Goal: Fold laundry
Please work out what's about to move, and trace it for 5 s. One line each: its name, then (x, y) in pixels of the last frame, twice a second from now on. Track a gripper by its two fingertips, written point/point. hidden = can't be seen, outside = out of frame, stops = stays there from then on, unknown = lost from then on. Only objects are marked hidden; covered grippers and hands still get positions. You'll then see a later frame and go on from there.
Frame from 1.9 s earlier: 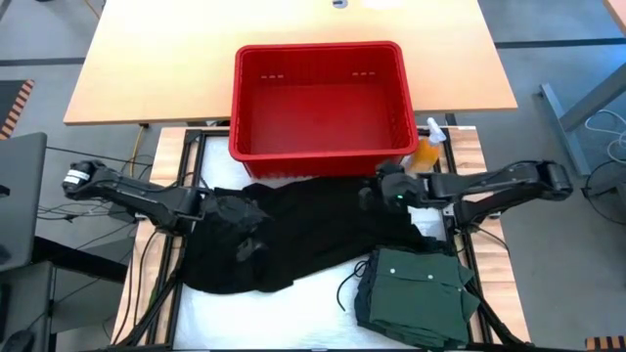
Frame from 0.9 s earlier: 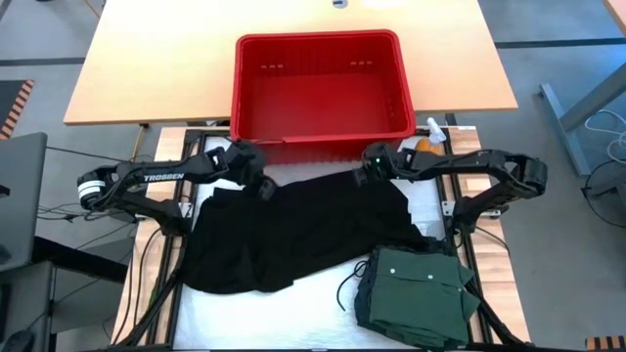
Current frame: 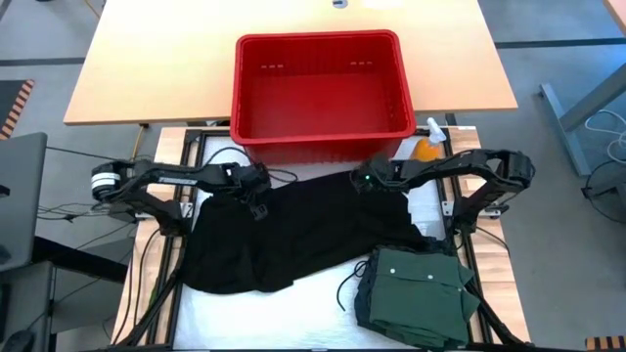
black pants: (295, 230) (298, 222) (301, 215) (303, 207) (301, 221) (298, 235) stops
left gripper: (248, 190)/(258, 193) (246, 185)/(253, 188) (243, 181)/(248, 183) (240, 176)/(243, 178) (247, 212)/(250, 214) (255, 247)/(258, 249) (258, 250)/(257, 254) (260, 244)/(254, 252) (244, 215)/(252, 219) (237, 211)/(244, 214) (230, 218)/(235, 221)
right gripper: (359, 177)/(364, 174) (369, 172)/(373, 169) (379, 167)/(382, 164) (388, 161)/(391, 159) (388, 191)/(391, 191) (388, 221)/(390, 223) (381, 219)/(384, 225) (373, 210)/(377, 219) (362, 219)/(367, 226) (360, 224)/(364, 228) (360, 225)/(363, 228)

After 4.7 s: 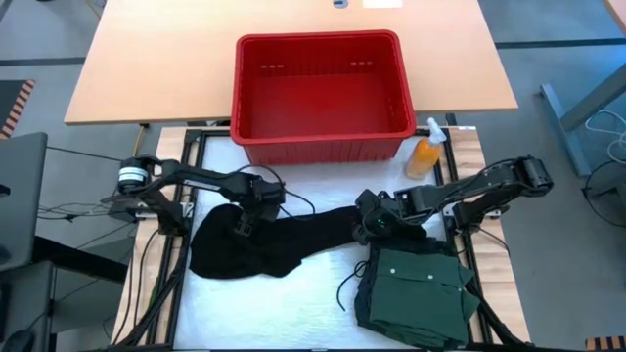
black pants: (297, 238) (298, 237) (298, 236) (297, 241) (297, 242) (297, 242) (299, 240) (299, 239) (300, 238) (304, 236) (315, 229)
left gripper: (236, 212)/(241, 215) (226, 222)/(230, 225) (217, 233)/(220, 235) (201, 268)/(203, 270) (210, 273)/(213, 275) (219, 269)/(216, 274) (226, 264)/(220, 270) (240, 256)/(232, 264) (265, 252)/(261, 259) (280, 235)/(277, 243) (297, 221)/(295, 229)
right gripper: (360, 226)/(363, 229) (360, 225)/(363, 228) (361, 224)/(364, 227) (361, 223)/(364, 226) (360, 223)/(363, 226) (361, 224)/(365, 229) (381, 215)/(384, 223) (394, 208)/(397, 219) (391, 210)/(394, 220) (392, 210)/(394, 214) (407, 190)/(409, 194)

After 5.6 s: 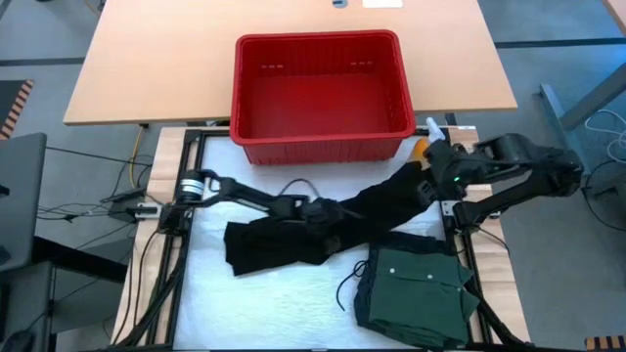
black pants: (331, 224) (355, 218) (342, 222) (328, 228) (321, 232) (321, 233) (321, 234) (320, 234) (315, 233) (313, 234) (310, 233)
left gripper: (344, 221)/(342, 227) (375, 215)/(374, 219) (326, 181)/(325, 186) (261, 154)/(260, 158) (237, 162)/(235, 165) (260, 207)/(258, 210) (282, 241)/(280, 244) (301, 241)/(298, 245) (295, 247)/(292, 251) stops
right gripper: (419, 180)/(421, 184) (441, 162)/(443, 165) (398, 170)/(400, 174) (323, 204)/(324, 208) (294, 223)/(296, 229) (323, 222)/(327, 231) (353, 218)/(356, 230) (377, 208)/(379, 220) (364, 219)/(368, 230) (354, 228)/(357, 237) (356, 222)/(358, 226)

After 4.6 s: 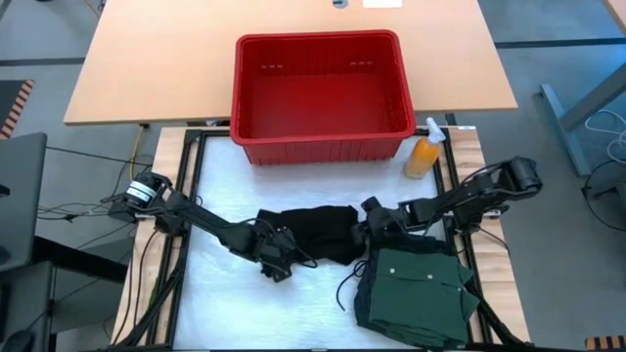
black pants: (313, 235) (311, 233) (317, 229) (322, 231) (328, 234) (321, 236) (311, 238) (322, 247) (333, 255) stops
left gripper: (294, 248)/(291, 252) (295, 245)/(292, 249) (308, 240)/(305, 244) (322, 229)/(320, 233) (335, 229)/(333, 233) (325, 224)/(323, 228) (309, 228)/(307, 232) (323, 243)/(321, 247) (336, 250)/(334, 254) (321, 241)/(319, 245) (325, 243)/(323, 247)
right gripper: (352, 229)/(356, 238) (358, 220)/(360, 224) (368, 212)/(370, 216) (369, 214)/(371, 218) (364, 214)/(366, 218) (353, 217)/(355, 221) (352, 222)/(353, 226) (358, 228)/(360, 232) (367, 227)/(369, 231) stops

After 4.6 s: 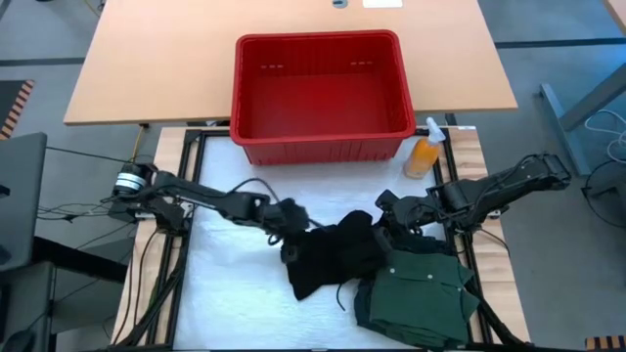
black pants: (335, 254) (337, 256) (338, 258) (338, 259) (338, 259) (338, 258) (337, 256) (332, 256) (325, 260) stops
left gripper: (317, 240)/(315, 243) (327, 244)/(325, 248) (336, 249)/(335, 253) (344, 252)/(342, 256) (338, 245)/(336, 249) (314, 241)/(312, 244) (294, 245)/(292, 248) (297, 255)/(295, 257) (310, 255)/(308, 258) (309, 240)/(306, 246) (303, 220)/(303, 230)
right gripper: (369, 227)/(371, 231) (367, 231)/(369, 235) (365, 235)/(367, 238) (363, 238)/(365, 242) (364, 238)/(366, 242) (364, 236)/(366, 240) (361, 231)/(363, 235) (342, 231)/(344, 235) (311, 245)/(313, 249) (304, 244)/(308, 251) (320, 244)/(325, 252)

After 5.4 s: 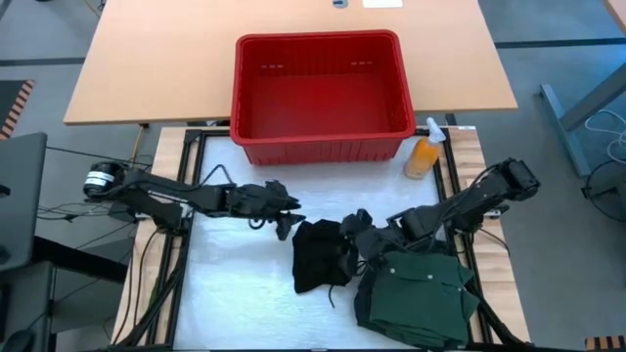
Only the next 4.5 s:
black pants: (323, 255) (323, 256) (320, 260) (320, 263) (319, 263) (314, 263) (303, 260) stops
left gripper: (300, 205)/(304, 218) (315, 220)/(307, 227) (309, 225)/(302, 227) (318, 215)/(313, 220) (317, 246)/(310, 253) (307, 271)/(302, 277) (290, 271)/(286, 278) (277, 266)/(273, 276) (274, 266)/(272, 277) (278, 262)/(277, 274)
right gripper: (337, 249)/(342, 259) (324, 268)/(328, 277) (321, 275)/(326, 282) (327, 260)/(330, 267) (346, 246)/(348, 251) (343, 239)/(344, 242) (336, 239)/(337, 246) (325, 237)/(330, 248) (318, 242)/(325, 251) (316, 245)/(323, 254)

